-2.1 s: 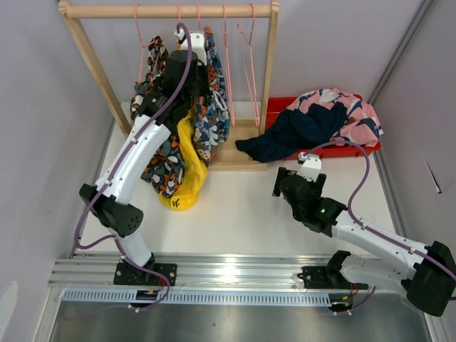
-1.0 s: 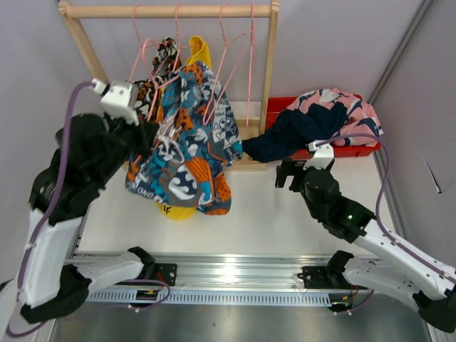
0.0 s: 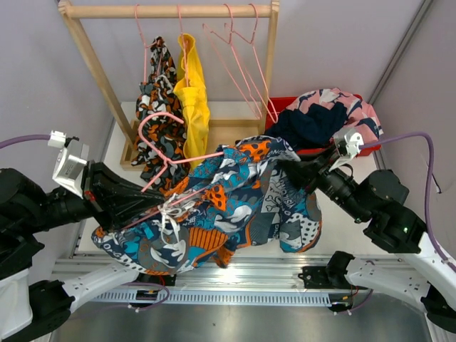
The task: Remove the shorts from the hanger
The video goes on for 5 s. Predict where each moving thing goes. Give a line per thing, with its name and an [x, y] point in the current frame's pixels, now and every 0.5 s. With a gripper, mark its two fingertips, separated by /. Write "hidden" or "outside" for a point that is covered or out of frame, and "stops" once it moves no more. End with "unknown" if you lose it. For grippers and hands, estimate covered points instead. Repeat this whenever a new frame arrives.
blue and orange patterned shorts: [217, 205] [241, 186] [256, 181] [260, 189] [233, 224] [354, 103] [336, 100] [338, 120] [337, 123] [334, 124] [332, 125]
pink wire hanger: [170, 175] [187, 159] [199, 144] [202, 132] [155, 68] [48, 78] [117, 75] [121, 87] [123, 94] [127, 68] [133, 52]
robot's left gripper: [166, 195]/[166, 195] [176, 189]/[176, 189] [187, 185]/[187, 185] [186, 172]/[186, 172] [159, 102]/[159, 102] [72, 109]/[72, 109] [123, 112]/[123, 112] [127, 111]/[127, 111] [128, 134]/[128, 134] [127, 82]/[127, 82] [139, 63]/[140, 63]
robot's right gripper: [279, 160]/[285, 155] [321, 130]/[321, 130] [350, 119]/[350, 119] [345, 139]/[345, 139] [272, 167]/[272, 167] [390, 3]/[390, 3] [335, 47]/[335, 47] [308, 122]/[308, 122] [305, 99]/[325, 107] [308, 118]/[328, 126] [307, 130]/[327, 137]

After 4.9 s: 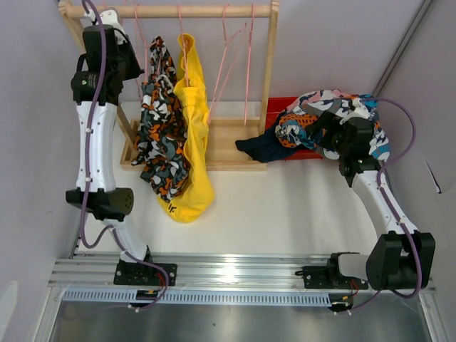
yellow shorts: [191, 133] [193, 131] [193, 131] [193, 131] [193, 131] [193, 131] [193, 131] [192, 128] [173, 143] [172, 136] [170, 163]
orange and black camouflage shorts: [161, 124] [165, 125] [165, 125] [165, 125] [165, 125] [165, 125] [165, 125] [160, 126] [146, 133] [146, 134] [153, 128]
pink wire hanger: [132, 51] [137, 56] [134, 65] [130, 65] [125, 65] [129, 66] [132, 66] [126, 66] [115, 81] [115, 72] [134, 68]
pink wire hanger: [185, 64] [187, 64] [187, 64] [187, 64] [187, 64] [187, 64] [187, 64] [193, 65] [171, 77] [170, 62] [160, 109]
pink wire hanger: [148, 66] [152, 64] [152, 64] [152, 64] [152, 64] [152, 64] [152, 64] [148, 65] [140, 79] [141, 72] [142, 71]
robot's left gripper: [136, 65]/[136, 65] [141, 66]/[146, 64] [132, 89]/[147, 86] [110, 97]/[137, 92] [159, 71]/[180, 73] [184, 66]/[203, 66] [190, 69]/[203, 68] [192, 68]/[192, 68] [169, 79]/[169, 79] [167, 65]/[167, 65] [155, 118]/[155, 118]
robot's right gripper: [307, 127]/[328, 135] [305, 132]/[326, 139] [306, 133]/[328, 140] [310, 139]/[333, 145] [308, 137]/[331, 143] [314, 139]/[339, 145] [318, 142]/[342, 148] [317, 142]/[341, 149] [312, 141]/[335, 147] [311, 142]/[335, 146] [306, 144]/[329, 143]

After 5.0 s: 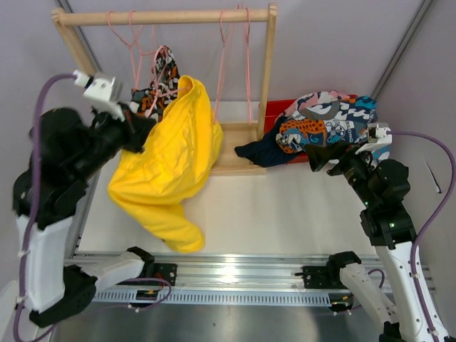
yellow shorts: [170, 164] [175, 201] [217, 198] [237, 171] [243, 174] [273, 166] [322, 116] [328, 108] [317, 120] stops
orange and black camouflage shorts: [153, 128] [150, 132] [158, 132] [159, 135] [160, 138] stops
pink wire hanger: [134, 68] [116, 70] [130, 69] stops
pink wire hanger: [160, 110] [174, 153] [177, 143] [192, 123] [176, 103] [156, 114] [160, 128] [172, 102] [184, 63] [193, 52] [195, 68]
robot's left gripper: [155, 119]/[155, 119] [161, 169]/[161, 169] [165, 159]/[165, 159] [171, 158]/[171, 158] [173, 149]/[173, 149] [155, 126]/[155, 126] [163, 150]/[163, 150] [187, 134]/[187, 134] [189, 75]/[189, 75] [197, 60]/[197, 60] [189, 65]/[203, 63]
robot's right gripper: [306, 144]/[329, 143] [283, 154]/[297, 135] [263, 167]/[274, 147] [291, 122]/[291, 122] [308, 113]/[308, 113] [278, 132]/[278, 132] outside [335, 64]/[345, 68] [308, 130]/[324, 137] [298, 141]/[314, 146] [292, 145]/[307, 149]

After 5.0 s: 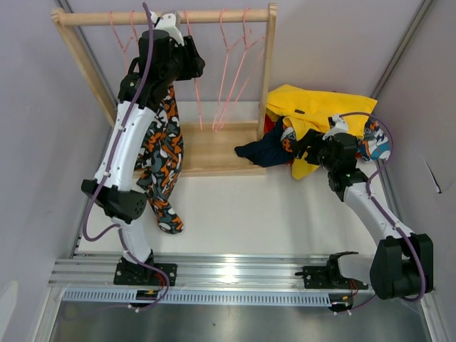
orange and black camouflage shorts: [160, 141] [160, 141] [160, 141] [160, 141] [160, 141] [161, 139] [156, 130] [151, 146] [161, 180] [185, 193] [201, 198]
pink wire hanger: [146, 71] [146, 71] [146, 71] [146, 71] [146, 71] [149, 70] [144, 62] [139, 91] [165, 148] [190, 158] [192, 146]
robot's left gripper: [189, 65]/[203, 63] [172, 78]/[199, 77] [127, 78]/[161, 80] [132, 75]/[165, 74] [135, 73]/[163, 71] [150, 69]/[151, 69] [147, 65]/[147, 65] [128, 85]/[128, 85] [167, 165]/[167, 165] [181, 180]/[181, 180] [180, 159]/[180, 159]
robot's right gripper: [292, 145]/[307, 149] [295, 146]/[312, 149] [291, 152]/[309, 153] [292, 156]/[311, 158] [291, 158]/[309, 160] [289, 159]/[308, 161] [289, 158]/[307, 160] [290, 154]/[313, 156] [283, 152]/[304, 144] [287, 164]/[302, 146] [286, 168]/[300, 149]

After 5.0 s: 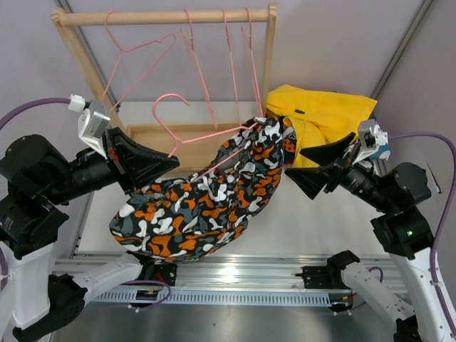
orange and black camouflage shorts: [201, 198] [196, 199] [238, 176] [234, 203] [282, 160] [320, 119] [316, 127] [315, 137] [311, 139] stops
pink wire hanger: [192, 146] [190, 150] [206, 136] [189, 123] [158, 134] [147, 138] [159, 106] [166, 63] [171, 56] [167, 65] [168, 69]
robot's left gripper: [180, 159]/[180, 159] [177, 163]/[177, 163] [182, 163]/[182, 163] [180, 153]/[180, 153] [149, 149]/[149, 149] [145, 158]/[145, 158] [154, 106]/[154, 106] [164, 68]/[164, 68] [170, 57]/[173, 56] [162, 74]/[177, 72] [135, 81]/[165, 80]
robot's right gripper: [286, 167]/[300, 149] [262, 156]/[263, 155] [315, 120]/[315, 120] [291, 145]/[291, 145] [316, 93]/[316, 93] [360, 6]/[360, 6] [331, 84]/[342, 90] [313, 135]/[323, 141] [305, 145]/[314, 149] [302, 147]/[313, 152] [300, 147]/[315, 152]

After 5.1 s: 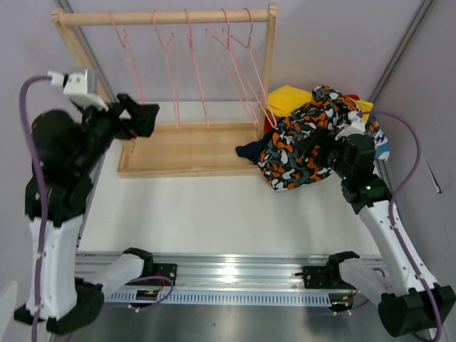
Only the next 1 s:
robot's left gripper: [127, 103]/[158, 103] [119, 160]/[148, 168] [118, 164]/[147, 171]
robot's right gripper: [297, 143]/[317, 149] [332, 160]/[351, 143] [340, 178]/[362, 161]

